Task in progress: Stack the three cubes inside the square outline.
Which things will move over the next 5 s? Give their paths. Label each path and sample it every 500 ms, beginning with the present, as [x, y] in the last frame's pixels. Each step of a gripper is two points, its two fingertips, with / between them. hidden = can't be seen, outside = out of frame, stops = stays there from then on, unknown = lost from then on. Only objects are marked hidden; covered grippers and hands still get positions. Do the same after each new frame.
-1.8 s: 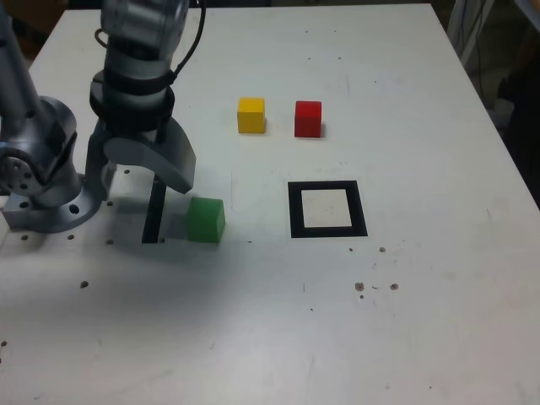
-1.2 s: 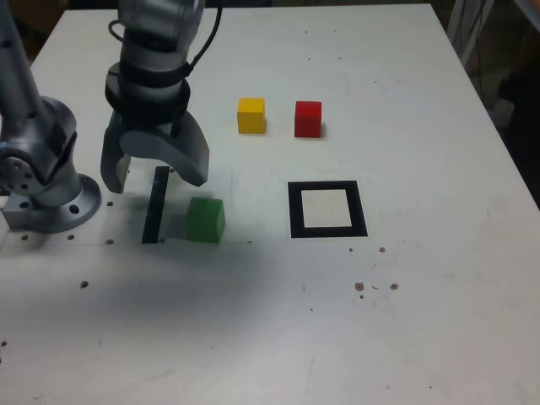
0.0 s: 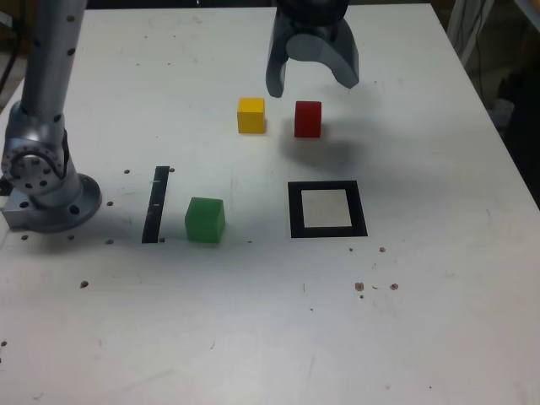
red cube: [308, 119] [308, 119] [308, 119] [309, 119] [308, 123] [317, 146] [321, 176] [322, 195] [320, 199] [316, 198] [316, 198]
gripper: [347, 99]/[283, 86] [338, 126]/[282, 110] [324, 132]/[291, 123] [311, 129]/[297, 126] [308, 130]/[298, 128] [321, 138]/[309, 136] [318, 191]/[305, 188] [330, 208]/[308, 203] [363, 207]/[295, 186] [319, 118]/[253, 102] [275, 113]/[215, 99]

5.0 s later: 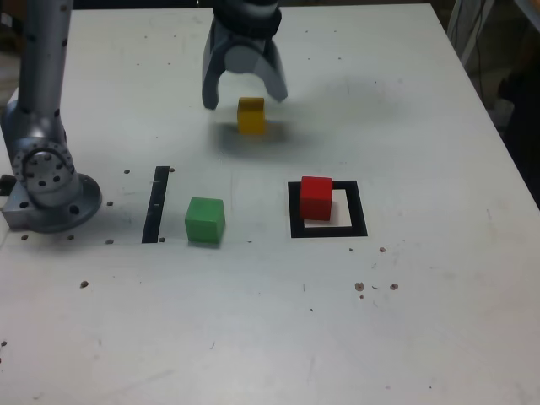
yellow cube: [251, 116] [251, 116] [253, 116] [260, 111] [287, 101] [301, 149] [312, 167] [317, 173] stops
gripper: [275, 113]/[215, 99] [268, 129]/[231, 122] [252, 127]/[239, 124] [253, 126]/[242, 124] [289, 112]/[277, 110] [302, 171]/[289, 168] [314, 182]/[300, 179] [319, 189]/[302, 185] [355, 199]/[300, 184] [364, 180]/[288, 161] [245, 150]/[169, 126]

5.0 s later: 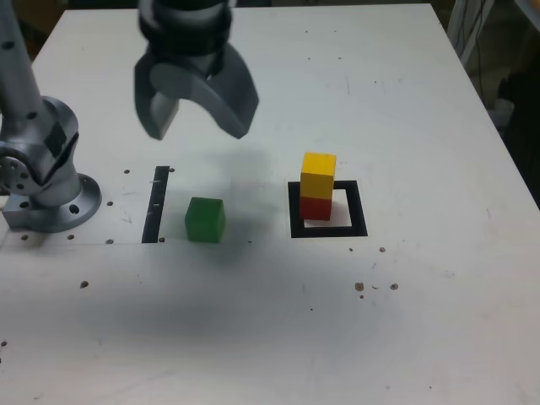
green cube: [205, 220] [205, 220] [205, 220] [202, 221] [198, 223] [207, 192] [254, 130] [300, 133] [322, 136] [319, 141] [317, 146]
gripper: [245, 150]/[169, 126] [238, 200]/[163, 178] [223, 239]/[160, 215] [212, 238]/[176, 225] [188, 227]/[175, 222] [189, 199]/[183, 197] [233, 131]/[230, 130] [328, 126]/[326, 125] [307, 141]/[306, 141] [304, 148]/[300, 146] [317, 159]/[299, 152]

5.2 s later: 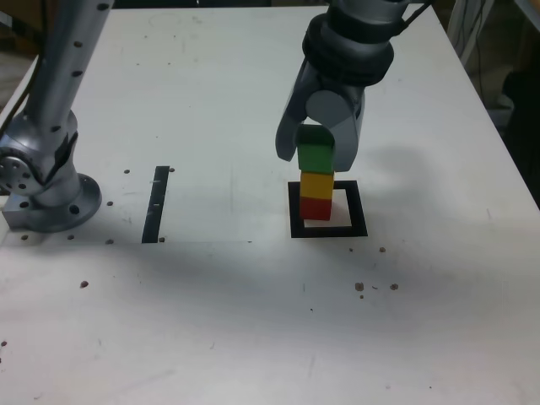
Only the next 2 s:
gripper: [347, 172]/[298, 153] [368, 177]/[294, 149] [307, 134]/[227, 108] [217, 158]/[140, 134] [169, 202]/[97, 176]

